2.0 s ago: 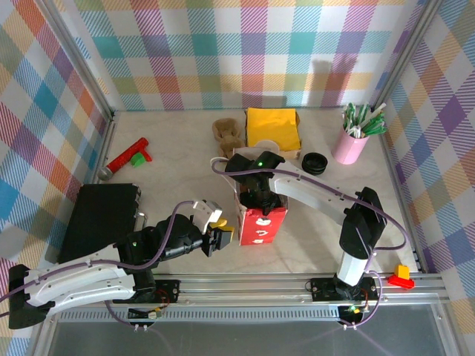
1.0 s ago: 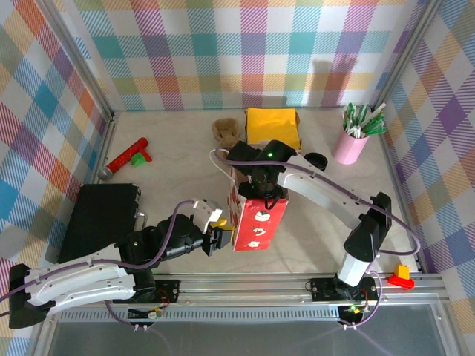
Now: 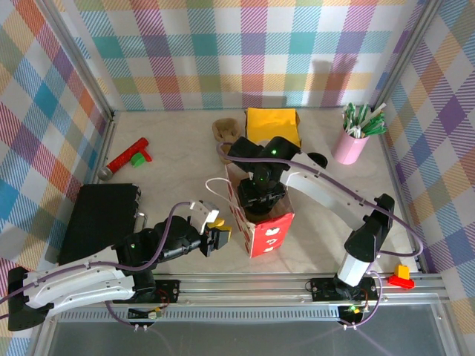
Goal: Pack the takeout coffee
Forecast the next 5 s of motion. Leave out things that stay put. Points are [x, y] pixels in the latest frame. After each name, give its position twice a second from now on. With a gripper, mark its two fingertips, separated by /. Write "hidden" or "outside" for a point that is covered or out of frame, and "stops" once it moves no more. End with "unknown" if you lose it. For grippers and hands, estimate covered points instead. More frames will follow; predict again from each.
robot's right gripper: [249, 202]/[268, 197] [250, 209]/[268, 203] [248, 210]/[266, 205] [249, 211]/[267, 206] [251, 214]/[269, 208] stops

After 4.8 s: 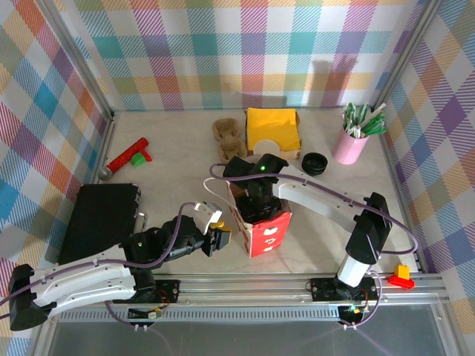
robot's right gripper: [249, 217]/[267, 210] [250, 218]/[267, 211] [250, 219]/[268, 212] [250, 219]/[268, 212] [251, 220]/[268, 213] [251, 222]/[268, 214] [251, 223]/[268, 215] stops

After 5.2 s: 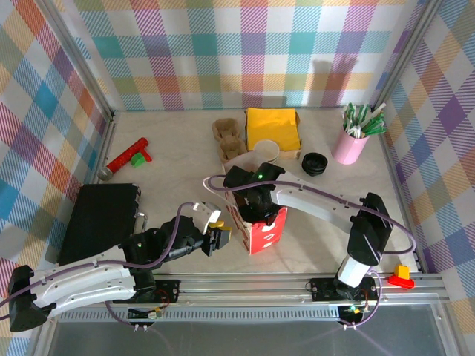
green coffee cup with black lid: hidden hidden [255, 214] [258, 197] [261, 176] [263, 156] [320, 153] [322, 214] [320, 213] stops
robot's left gripper: [223, 222]/[230, 228] [225, 222]/[232, 228] [225, 224]/[232, 229] [225, 226]/[232, 231] [226, 223]/[233, 228] [226, 223]/[233, 228] [226, 223]/[233, 228] [227, 225]/[235, 230] [229, 224]/[237, 229] [237, 235]/[245, 244] [236, 234]/[244, 244]
robot's right gripper: [250, 225]/[267, 217] [249, 220]/[266, 212] [247, 209]/[265, 201] [245, 203]/[263, 194] [248, 187]/[268, 178] [265, 159]/[286, 153] [320, 153]/[343, 154] [316, 207]/[335, 209] [311, 206]/[330, 208] stops

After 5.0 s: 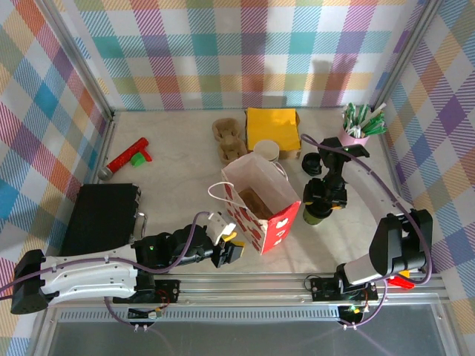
green coffee cup with black lid: [316, 211] [315, 211] [315, 211] [316, 206] [319, 197] [326, 183] [297, 159] [268, 165] [261, 192] [259, 194] [260, 196]
robot's left gripper: [236, 234]/[244, 244] [236, 232]/[244, 242] [239, 233]/[247, 243] [250, 233]/[263, 247] [251, 229]/[269, 241] [239, 223]/[258, 234] [237, 231]/[253, 245] [236, 233]/[252, 246] [229, 223]/[247, 235] [234, 227]/[251, 241] [239, 221]/[261, 235]
robot's right gripper: [309, 203]/[329, 206] [306, 203]/[329, 206] [307, 204]/[327, 206] [308, 204]/[326, 205] [314, 193]/[334, 195] [323, 175]/[344, 177] [297, 154]/[319, 154] [269, 163]/[290, 160] [255, 187]/[275, 181] [250, 192]/[270, 186] [252, 194]/[271, 188]

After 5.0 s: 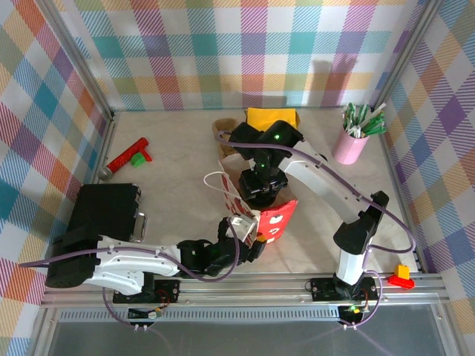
robot's left gripper: [239, 221]/[262, 236] [224, 217]/[247, 228] [221, 220]/[242, 235] [201, 216]/[221, 231] [203, 219]/[223, 234] [202, 218]/[221, 233] [202, 219]/[221, 234] stops
robot's right gripper: [252, 194]/[271, 188] [255, 196]/[274, 190] [252, 195]/[271, 189] [251, 196]/[270, 190] [249, 198]/[268, 192] [250, 202]/[268, 195] [250, 206]/[268, 199] [250, 208]/[268, 202] [249, 206]/[266, 200] stops

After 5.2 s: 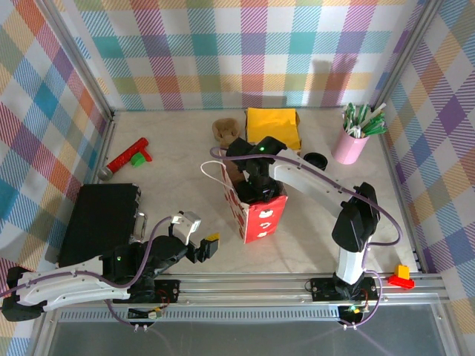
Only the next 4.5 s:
robot's right gripper: [247, 204]/[265, 198] [247, 202]/[264, 196] [247, 207]/[265, 200] [247, 209]/[264, 203] [246, 211]/[263, 204] [246, 213]/[262, 207] [245, 214]/[262, 207] stops

